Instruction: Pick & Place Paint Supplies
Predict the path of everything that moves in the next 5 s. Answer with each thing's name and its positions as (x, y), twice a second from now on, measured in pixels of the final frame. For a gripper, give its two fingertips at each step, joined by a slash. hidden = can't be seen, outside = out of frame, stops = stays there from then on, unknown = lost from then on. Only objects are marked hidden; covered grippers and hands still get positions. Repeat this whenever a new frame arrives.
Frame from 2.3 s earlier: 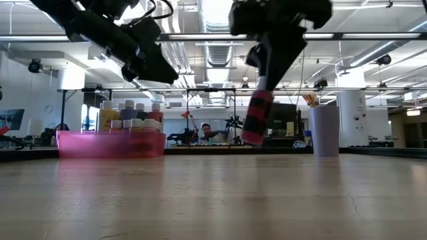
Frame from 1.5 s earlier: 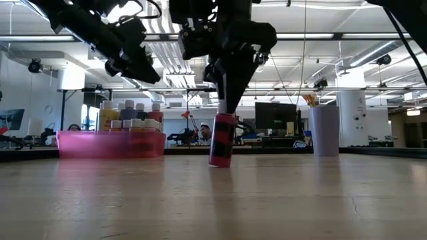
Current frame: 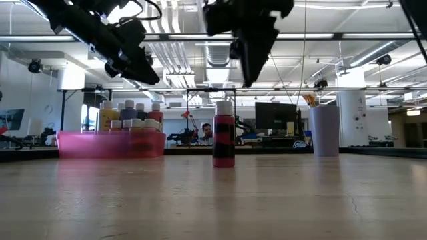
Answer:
robot's left gripper: (154, 83)/(158, 81) (162, 76)/(165, 72) (169, 66)/(171, 62) (181, 77)/(181, 73) (190, 76)/(190, 71) (192, 80)/(191, 73) (202, 90)/(201, 85) (211, 97)/(211, 92) (214, 106)/(214, 100) (221, 108)/(222, 103) (222, 110)/(224, 104)
robot's right gripper: (253, 82)/(249, 87) (288, 49)/(287, 52) (315, 69)/(315, 69) (331, 75)/(331, 75) (333, 78)/(333, 78) (332, 83)/(332, 83) stops

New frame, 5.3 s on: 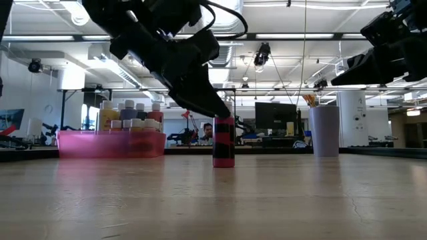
red paint bottle with white cap: (223, 134) (223, 134) (223, 134) (223, 134) (211, 132) (182, 127) (151, 116) (128, 107) (115, 107) (116, 117) (121, 127)
robot's left gripper: (224, 119)/(227, 115) (226, 115)/(229, 111) (226, 115)/(228, 111) (226, 115)/(227, 113) (222, 114)/(224, 112) (193, 112)/(196, 112) (154, 99)/(158, 99) (124, 89)/(129, 87) (113, 92)/(119, 92) (115, 102)/(121, 102) (120, 114)/(127, 114)

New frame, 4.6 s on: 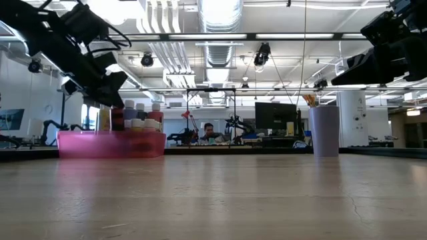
red paint bottle with white cap: (117, 120) (121, 129) (123, 138) stops
robot's left gripper: (115, 105)/(122, 105) (120, 117)/(126, 117) (122, 125)/(128, 125) (122, 126)/(129, 127) (123, 126)/(131, 126) (123, 124)/(132, 125) (124, 122)/(133, 122) (126, 113)/(135, 114) (149, 86)/(156, 82) (176, 9)/(177, 8) outside

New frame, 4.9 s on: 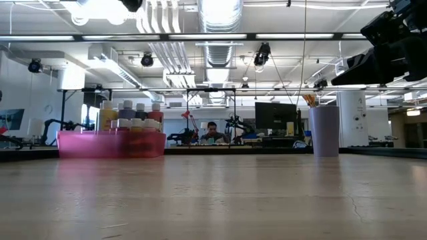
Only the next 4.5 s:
robot's left gripper: outside outside outside (79, 29)/(75, 28) (81, 40)/(78, 39) (81, 40)/(78, 39) (82, 40)/(78, 39) (82, 45)/(78, 44) stops
robot's right gripper: (332, 84)/(332, 84) (332, 84)/(332, 84) (332, 84)/(332, 84) (332, 84)/(332, 84) (332, 84)/(332, 84) (332, 84)/(332, 84) (332, 84)/(332, 84) (329, 66)/(329, 66) (328, 71)/(328, 71) (328, 71)/(328, 71)

